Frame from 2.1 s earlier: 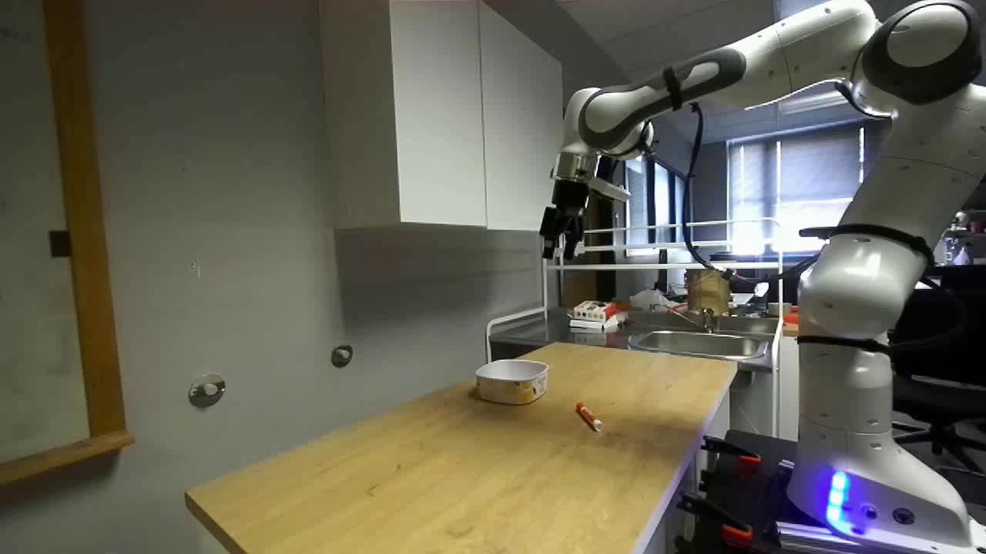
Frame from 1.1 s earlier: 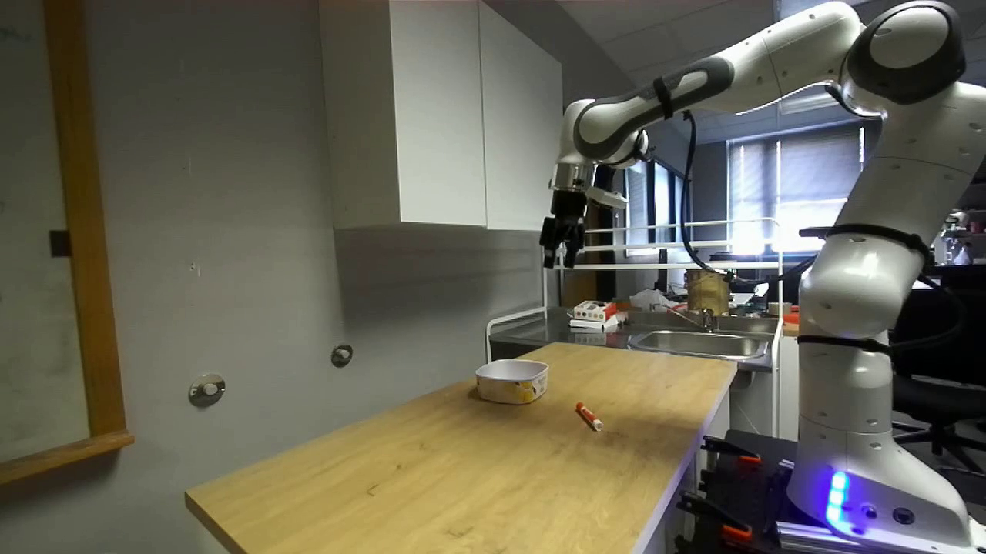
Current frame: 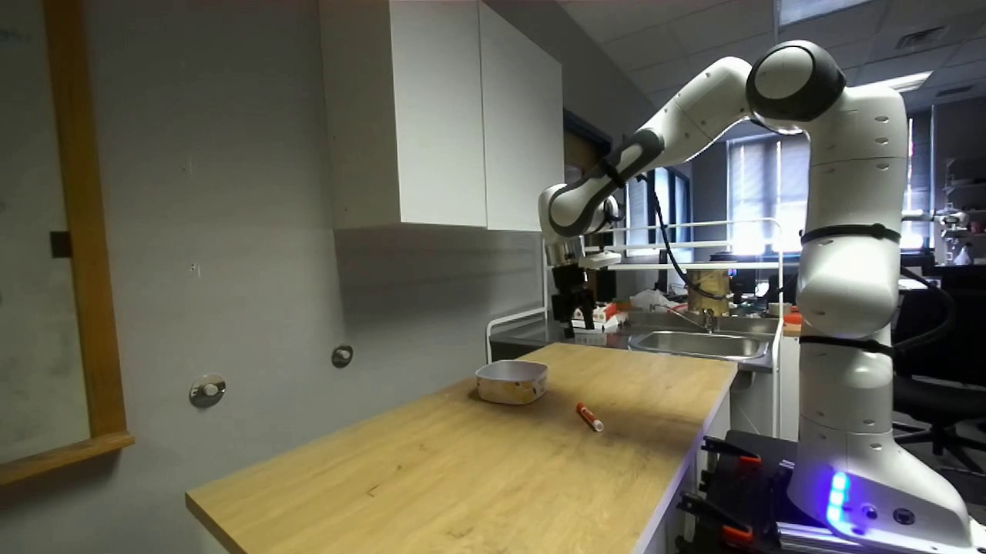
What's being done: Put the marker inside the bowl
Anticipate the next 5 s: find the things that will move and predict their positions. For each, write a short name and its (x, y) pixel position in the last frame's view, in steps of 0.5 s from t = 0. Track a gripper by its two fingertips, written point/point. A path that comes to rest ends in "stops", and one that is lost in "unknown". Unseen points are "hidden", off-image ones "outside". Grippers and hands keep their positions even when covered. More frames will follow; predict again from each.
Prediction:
gripper: (590, 329)/(571, 337) (587, 340)/(568, 349) (573, 368)/(553, 377) (579, 386)/(556, 393) (596, 418)/(565, 420) (605, 422)/(568, 421) (617, 418)/(577, 419) (616, 400)/(575, 402) (609, 399)/(570, 404) (601, 416)/(569, 422) (587, 418)/(577, 420)

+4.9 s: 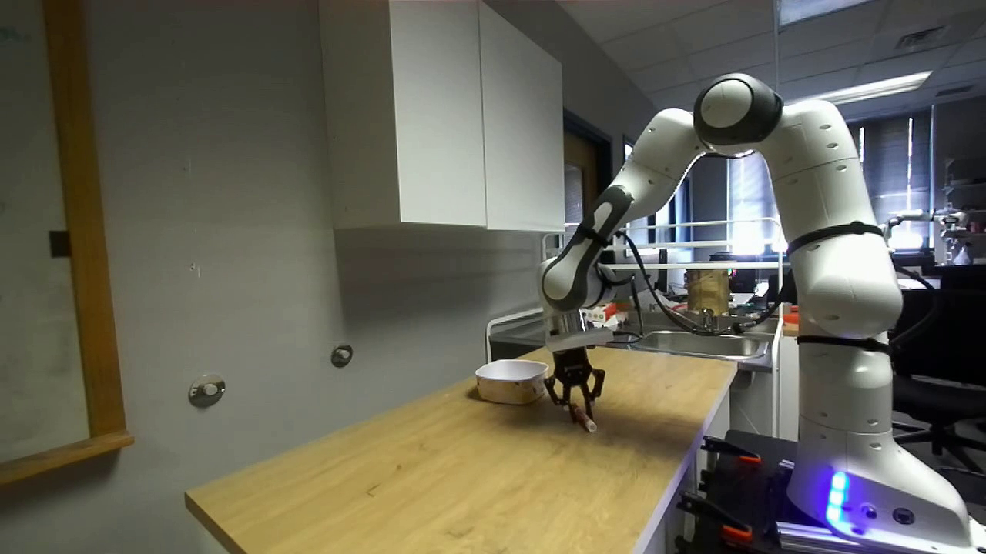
orange marker with white end: (582, 417) (581, 417) (581, 405) (583, 366) (565, 341) (542, 321) (528, 318) (521, 335) (516, 356) (513, 368) (512, 372)
gripper: (590, 418)/(574, 421) (586, 418)/(578, 419) (585, 410)/(576, 411) (588, 369)/(579, 370) (574, 328)/(566, 330) (548, 318)/(541, 320) (531, 316)/(525, 318) (525, 333)/(519, 336) (521, 357)/(516, 360) (519, 365)/(511, 369) (524, 356)/(503, 367)

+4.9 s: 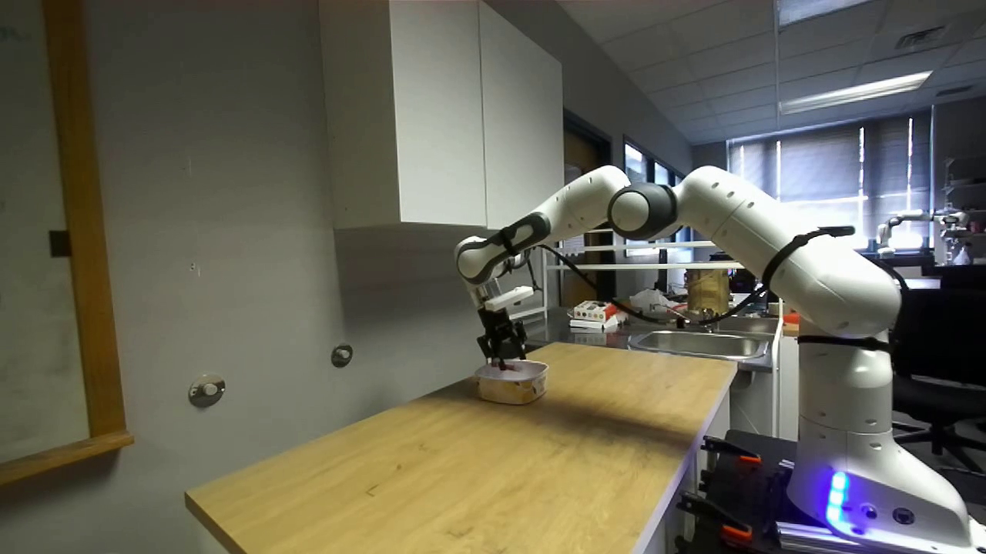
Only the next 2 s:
gripper: (523, 358)/(505, 368) (523, 355)/(501, 367) (520, 363)/(505, 373) (528, 376)/(512, 387) (526, 364)/(509, 375)

